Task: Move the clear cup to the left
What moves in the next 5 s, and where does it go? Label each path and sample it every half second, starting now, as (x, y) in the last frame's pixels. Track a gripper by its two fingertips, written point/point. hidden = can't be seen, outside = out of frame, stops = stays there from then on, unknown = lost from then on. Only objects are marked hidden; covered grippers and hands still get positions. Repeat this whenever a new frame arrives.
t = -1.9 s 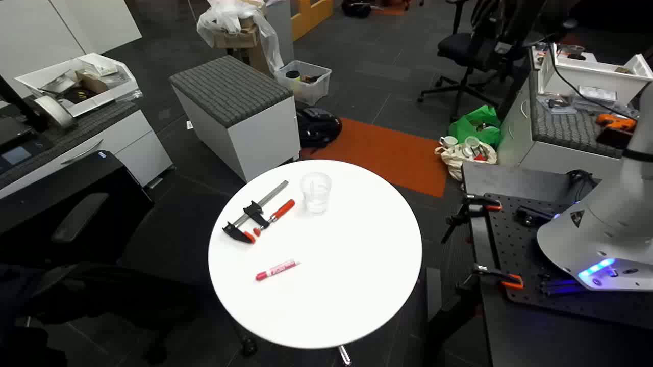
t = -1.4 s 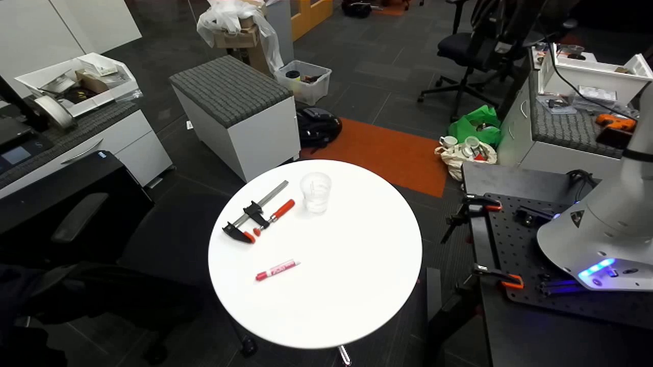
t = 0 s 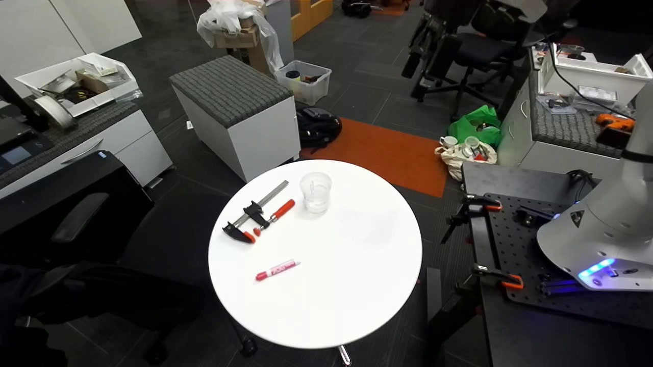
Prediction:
gripper: (404, 77)/(414, 97) (374, 97)/(381, 120) (350, 121)/(354, 144) (335, 137)/(338, 161) (327, 149)/(328, 172) (319, 158)/(319, 182) (319, 157)/(319, 181) (321, 167)/(321, 191) (313, 174)/(313, 197) (308, 182)/(307, 204) (315, 190)/(314, 211)

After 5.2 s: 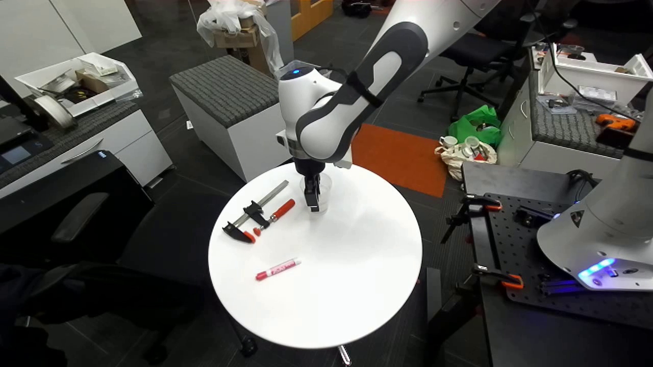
clear plastic cup: (316, 193) (317, 193) (317, 193) (320, 190) (320, 195) (317, 206) (320, 215) (326, 221) (332, 228) (332, 237) (330, 247)
gripper: (316, 194)/(315, 210) (316, 201)/(316, 203) (313, 194)/(313, 196) (320, 191)/(319, 193) (321, 195)/(322, 197) (320, 208)/(321, 210) (319, 218)/(320, 220) (334, 226)/(335, 228) (341, 236)/(343, 238) (343, 244)/(344, 245) (342, 251)/(344, 253)

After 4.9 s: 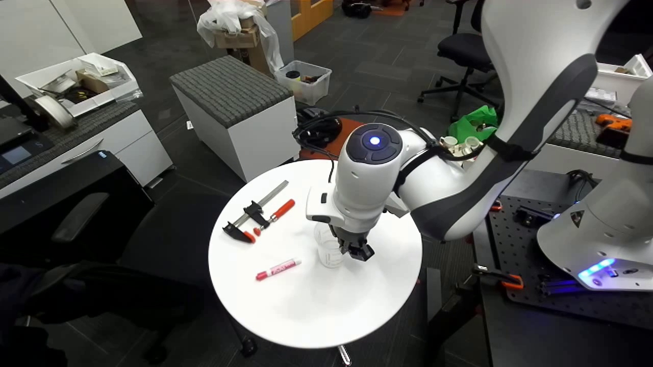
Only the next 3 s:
clear plastic cup: (331, 244) (330, 254) (331, 261) stops
gripper: (342, 249)/(344, 251) (343, 259)/(344, 261) (344, 265)/(346, 267) (339, 259)/(354, 275) (333, 246)/(359, 274) (334, 219)/(354, 251) (323, 181)/(331, 213)

